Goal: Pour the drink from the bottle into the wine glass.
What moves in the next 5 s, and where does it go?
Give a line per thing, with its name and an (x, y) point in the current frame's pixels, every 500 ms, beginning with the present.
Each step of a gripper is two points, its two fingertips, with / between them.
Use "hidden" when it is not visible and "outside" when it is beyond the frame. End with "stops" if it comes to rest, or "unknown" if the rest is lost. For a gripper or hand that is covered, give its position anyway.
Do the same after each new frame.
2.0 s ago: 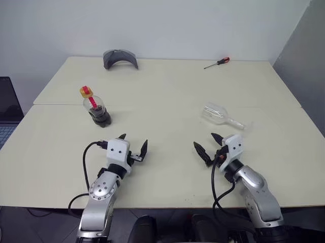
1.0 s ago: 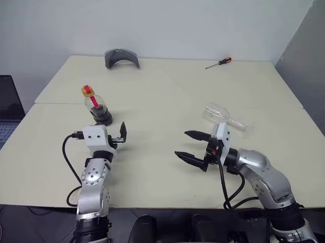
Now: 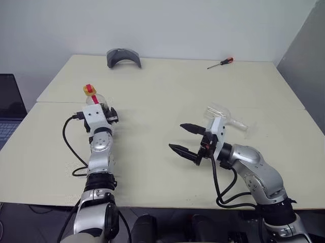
clear plastic bottle of dark drink: (98, 108) (106, 107) (115, 106) (184, 137) (191, 145) (193, 144) (193, 143) (191, 133) (193, 132) stops
yellow bottle cap with red tape: (88, 91) (97, 90) (108, 88) (186, 119) (197, 128) (199, 128) (199, 128) (195, 117) (198, 116) stops
left gripper: (90, 110)/(112, 107) (98, 106)/(116, 105) (107, 103)/(121, 103) (186, 134)/(192, 142) (195, 141)/(200, 150) (196, 141)/(201, 150) (196, 140)/(201, 149) (192, 130)/(198, 138) (194, 129)/(200, 137) stops
right gripper: (169, 144)/(180, 125) (169, 142)/(181, 124) (170, 140)/(183, 123) (192, 145)/(204, 124) (184, 135)/(196, 117) (189, 129)/(194, 121) (190, 133)/(194, 123) (187, 124)/(204, 110) (188, 118)/(203, 111) stops

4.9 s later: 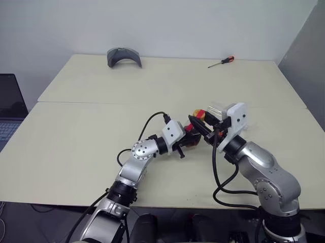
clear plastic bottle of dark drink: (194, 131) (195, 137) (197, 138) (199, 139) (199, 138) (202, 139) (200, 139) (200, 139) (200, 139) (200, 142) (191, 136)
yellow bottle cap with red tape: (199, 115) (200, 121) (203, 122) (204, 123) (205, 123) (209, 123) (208, 124) (207, 123) (212, 120) (235, 141) (247, 163)
left gripper: (196, 128)/(202, 136) (197, 135)/(203, 143) (199, 136)/(205, 144) (200, 136)/(206, 145) (201, 136)/(207, 144) (203, 136)/(210, 145) (202, 136)/(209, 145) (202, 136)/(208, 145) (202, 136)/(208, 145) (203, 139)/(209, 148) (192, 133)/(199, 142)
right gripper: (188, 115)/(203, 111) (191, 127)/(201, 116) (193, 123)/(205, 111) (195, 123)/(209, 110) (193, 127)/(207, 113) (202, 127)/(216, 116) (205, 132)/(219, 120) (197, 125)/(209, 114) (205, 120)/(212, 114) (229, 140)/(236, 136) (232, 156)/(242, 150)

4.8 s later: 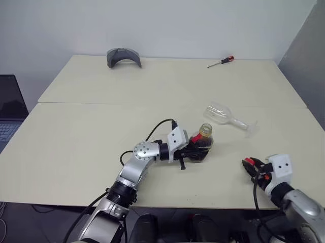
clear plastic bottle of dark drink: (201, 143) (176, 126) (147, 111) (111, 108) (106, 109) stops
yellow bottle cap with red tape: (249, 162) (245, 163) (242, 164) hidden hidden hidden hidden (242, 164) (242, 164) hidden hidden
left gripper: (204, 140)/(209, 149) (174, 123)/(184, 130) (141, 109)/(154, 114) (103, 107)/(118, 109) (95, 109)/(119, 112) (122, 114)/(143, 121) (149, 118)/(167, 130) (168, 120)/(183, 135) (173, 119)/(188, 134) (174, 118)/(190, 133) (171, 117)/(187, 132)
right gripper: (242, 160)/(251, 157) (217, 150)/(230, 138) (189, 140)/(203, 121) (153, 137)/(164, 116) (147, 140)/(158, 119) (179, 135)/(191, 116) (210, 130)/(224, 113) (231, 127)/(242, 111) (233, 125)/(237, 112) (231, 121)/(233, 114) (224, 119)/(226, 115)

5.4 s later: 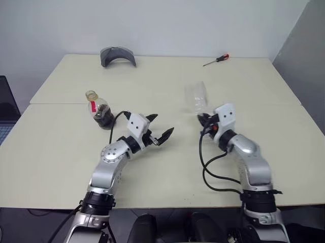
clear wine glass: (200, 108) (175, 109) (180, 115) (182, 121) (186, 125) (181, 123) (183, 123) (187, 125) stops
left gripper: (158, 114)/(174, 127) (149, 116)/(165, 131) (150, 118)/(165, 134) (152, 120)/(166, 136) (155, 122)/(168, 139) (157, 123)/(169, 141) (150, 126)/(164, 143) (117, 128)/(137, 136) (108, 124)/(132, 128) (97, 120)/(123, 121) (91, 115)/(117, 115)
right gripper: (198, 115)/(203, 113) (173, 116)/(179, 114) (177, 123)/(183, 121) (176, 129)/(185, 127) (172, 136)/(188, 130) (172, 141)/(189, 129) (177, 154)/(191, 138) (184, 165)/(194, 142) (186, 168)/(196, 144) (187, 163)/(196, 139) (183, 158)/(193, 134)

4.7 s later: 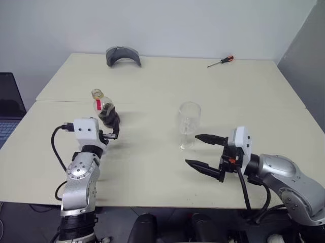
clear plastic bottle of dark drink: (106, 109) (106, 109) (106, 109) (119, 99) (146, 88) (166, 85) (170, 85) (173, 80) (174, 79) (172, 76) (172, 74)
left gripper: (91, 117)/(117, 117) (91, 113)/(117, 114) (95, 108)/(118, 109) (111, 97)/(128, 100) (140, 83)/(153, 91) (164, 77)/(167, 90) (175, 76)/(168, 90) (180, 72)/(173, 85) (181, 71)/(174, 84) (179, 67)/(172, 80) (178, 66)/(171, 79)
right gripper: (185, 160)/(195, 136) (182, 157)/(192, 133) (181, 156)/(191, 132) (190, 150)/(203, 128) (193, 142)/(209, 122) (189, 131)/(207, 113) (188, 127)/(206, 111) (188, 130)/(207, 113) (187, 130)/(205, 114) (189, 129)/(208, 114) (189, 129)/(209, 113)

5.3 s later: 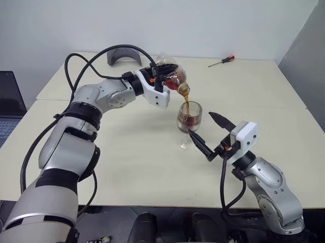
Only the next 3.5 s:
clear plastic bottle of dark drink: (172, 74) (172, 75) (174, 78) (170, 85) (136, 84) (118, 109) (109, 107) (112, 107)
left gripper: (178, 66)/(171, 79) (179, 66)/(172, 80) (180, 69)/(173, 82) (174, 78)/(171, 90) (129, 85)/(143, 89) (110, 106)/(124, 108) (99, 106)/(121, 107) (87, 130)/(113, 130)
right gripper: (188, 130)/(209, 112) (187, 130)/(208, 113) (187, 131)/(208, 114) (186, 135)/(206, 117) (188, 152)/(202, 130) (182, 163)/(191, 136) (179, 165)/(187, 137) (201, 153)/(214, 136)

